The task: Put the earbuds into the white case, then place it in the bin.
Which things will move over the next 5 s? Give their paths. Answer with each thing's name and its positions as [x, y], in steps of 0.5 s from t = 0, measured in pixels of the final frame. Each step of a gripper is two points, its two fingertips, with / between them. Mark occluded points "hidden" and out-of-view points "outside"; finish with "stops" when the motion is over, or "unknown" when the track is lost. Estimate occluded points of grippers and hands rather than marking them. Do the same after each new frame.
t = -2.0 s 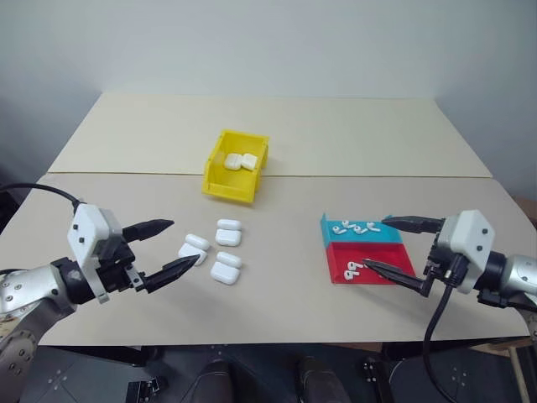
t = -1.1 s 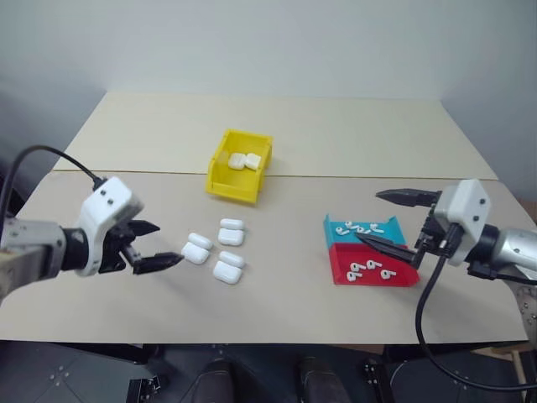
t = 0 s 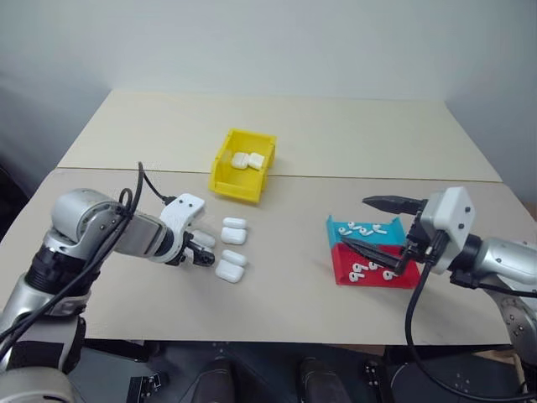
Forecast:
white earbud case: [196, 249] [196, 249] [197, 244] [198, 243] [193, 245] [200, 181] [246, 174] [274, 161] [283, 179] [285, 184] [287, 186]
left gripper: [186, 240]/[213, 259] [186, 240]/[213, 259] [185, 243]/[208, 258] [185, 243]/[210, 256] [181, 245]/[204, 258] [196, 181]/[219, 196] [242, 170]/[263, 199] [269, 160]/[293, 187] [278, 176]/[301, 204] [281, 180]/[303, 210] [283, 183]/[304, 212]
right gripper: [362, 201]/[340, 238] [362, 199]/[340, 237] [362, 201]/[339, 239] [361, 202]/[336, 240] [362, 200]/[336, 237] [361, 181]/[335, 216] [383, 193]/[367, 233] [393, 221]/[396, 264] [391, 246]/[395, 270] [392, 255]/[391, 280] [390, 260]/[389, 284]

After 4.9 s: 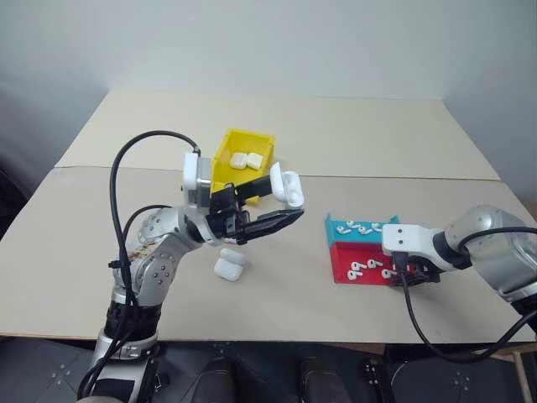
white earbud: [388, 274] [388, 274] [388, 274] [388, 274] [393, 277] [393, 276] [393, 276] [393, 276] [393, 276] [390, 278] [361, 239]
right gripper: [390, 259]/[389, 284] [389, 261]/[388, 285] [386, 263]/[382, 286] [385, 267]/[383, 282] [385, 265]/[385, 275] [384, 245]/[393, 270] [386, 255]/[405, 277] [385, 265]/[403, 282] [384, 269]/[400, 283] [385, 273]/[394, 282] [360, 233]/[361, 247]

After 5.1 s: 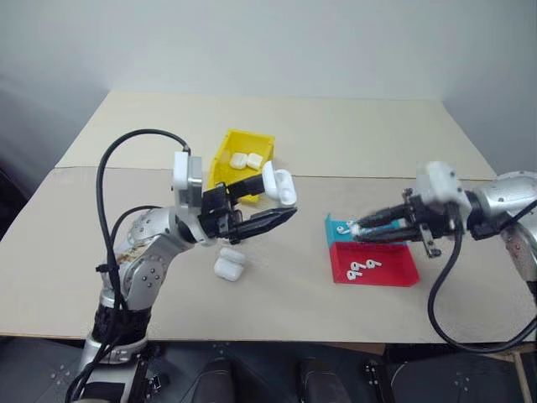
white earbud case: [279, 184] [279, 177] [282, 180] [285, 186] [284, 184] [275, 181] [257, 195] [256, 207] [262, 214] [267, 211] [268, 211]
white earbud: [354, 229] [322, 147] [306, 160] [294, 172] hidden [264, 262] [252, 275] stops
left gripper: [275, 181]/[297, 209] [276, 175]/[298, 202] [279, 178]/[299, 206] [282, 183]/[300, 212] [281, 182]/[300, 211] [272, 179]/[291, 207] [254, 191]/[271, 220] [252, 203]/[269, 233] [257, 209]/[276, 242] [262, 205]/[281, 241] [263, 204]/[283, 240]
right gripper: [353, 223]/[353, 238] [323, 142]/[316, 150] [308, 153]/[300, 164] [296, 165]/[289, 177] [290, 169]/[279, 222] [322, 151]/[306, 194] [352, 198]/[345, 238] [362, 231]/[361, 264] [369, 252]/[368, 276] [370, 257]/[369, 275] [369, 258]/[368, 270]

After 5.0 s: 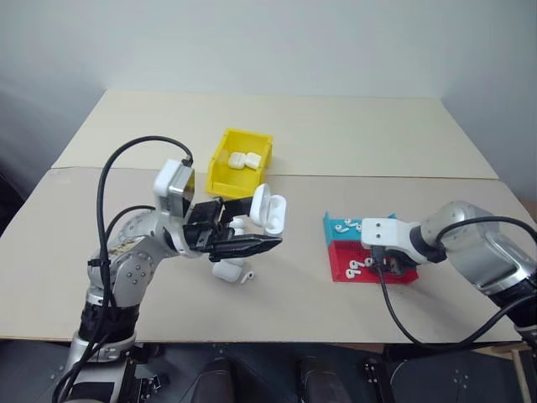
white earbud case: [268, 211] [268, 211] [268, 211] [268, 211] [266, 212] [266, 212] [266, 212] [266, 212] [266, 211] [270, 203] [288, 183]
white earbud: [353, 275] [354, 276] [354, 276] [354, 276] [354, 276] [354, 276] [354, 276] [354, 276] hidden [343, 222] [324, 150]
left gripper: [263, 204]/[283, 240] [263, 205]/[282, 240] [264, 205]/[283, 241] [263, 205]/[282, 240] [261, 206]/[280, 242] [261, 206]/[280, 242] [261, 206]/[280, 241] [261, 206]/[280, 241] [261, 205]/[280, 240] [265, 197]/[284, 233] [283, 180]/[301, 212]
right gripper: [369, 258]/[368, 270] [367, 257]/[367, 263] [380, 259]/[379, 272] [375, 246]/[373, 269] [353, 258]/[352, 278] [352, 265]/[351, 286] [350, 268]/[349, 286] [350, 271]/[349, 286] [349, 266]/[347, 274] [342, 213]/[336, 223] [323, 137]/[316, 149]

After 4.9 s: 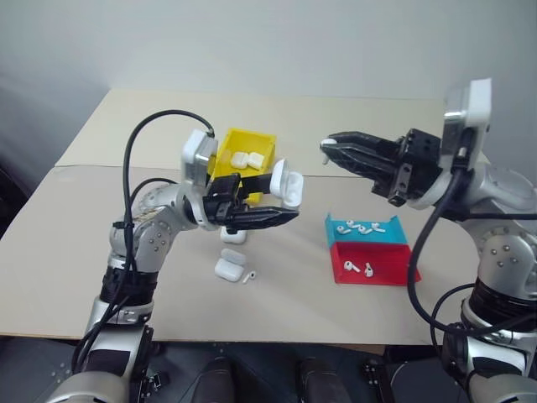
white earbud: [327, 149] [309, 154] [300, 169] [293, 172] [287, 176] [285, 178] [284, 179] [283, 179] [283, 179] [283, 179] [286, 174]
white earbud: [342, 230] [342, 230] [342, 230] [342, 230] [342, 230] [341, 230] [339, 229] [337, 228] [336, 224] [334, 216] [320, 201]
right gripper: [327, 137]/[320, 148] [308, 139]/[301, 152] [298, 156]/[293, 170] [318, 158]/[312, 177] [338, 159]/[331, 185] [347, 187]/[344, 211] [339, 210]/[341, 229] [334, 221]/[337, 234] [333, 218]/[335, 229] [334, 209]/[334, 219] [321, 194]/[317, 205]

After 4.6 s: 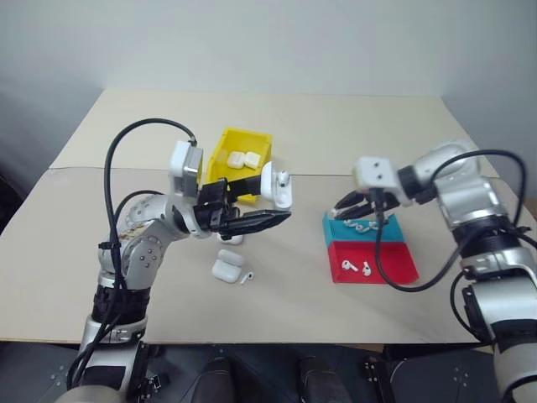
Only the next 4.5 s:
white earbud case: [276, 186] [280, 180] [284, 174] [288, 172] [288, 173] [313, 176] [310, 179] [245, 137] [238, 155] [245, 176]
white earbud: [283, 179] [287, 173] [292, 166] [295, 165] [294, 166] [318, 170] hidden hidden hidden hidden
white earbud: [334, 214] [316, 198] [298, 183] [294, 181] [295, 181] [320, 185] hidden hidden hidden hidden
left gripper: [272, 183]/[292, 213] [276, 178]/[297, 207] [281, 173]/[301, 201] [284, 171]/[304, 199] [284, 171]/[304, 198] [310, 174]/[326, 200] [304, 169]/[321, 196] [233, 135]/[260, 143] [219, 141]/[251, 143] [216, 141]/[256, 139]
right gripper: [334, 207]/[334, 217] [317, 190]/[313, 202] [300, 173]/[292, 187] [294, 169]/[286, 191] [313, 172]/[307, 205] [298, 143]/[295, 148] [289, 174]/[287, 179] [329, 156]/[328, 160] [331, 164]/[330, 168] [331, 170]/[330, 174]

